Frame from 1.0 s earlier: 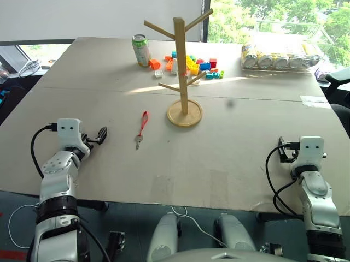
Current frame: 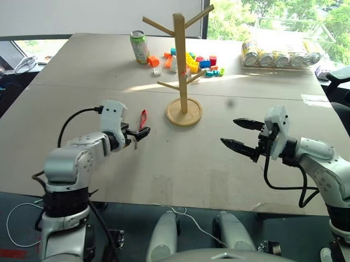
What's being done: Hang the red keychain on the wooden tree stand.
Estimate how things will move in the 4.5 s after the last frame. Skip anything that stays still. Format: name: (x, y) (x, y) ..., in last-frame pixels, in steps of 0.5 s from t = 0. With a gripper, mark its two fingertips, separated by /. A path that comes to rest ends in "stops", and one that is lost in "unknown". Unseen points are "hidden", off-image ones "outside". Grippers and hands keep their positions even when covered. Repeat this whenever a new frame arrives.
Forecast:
key with red strap: (141, 128) (143, 128) (141, 127) (138, 127) (155, 112) (176, 93) (184, 87) (184, 87) (188, 85) (195, 85)
left gripper: (119, 124)/(150, 128) (130, 124)/(155, 126) (138, 127)/(144, 127) (135, 128)/(138, 129) (150, 114)/(152, 117) (168, 97)/(170, 100) (175, 90)/(178, 92) (176, 89)/(178, 91) (171, 85)/(181, 95) (165, 81)/(187, 102)
right gripper: (220, 139)/(233, 121) (219, 140)/(231, 120) (220, 141)/(233, 122) (221, 143)/(235, 123) (224, 137)/(239, 113) (227, 130)/(245, 102) (229, 126)/(248, 96) stops

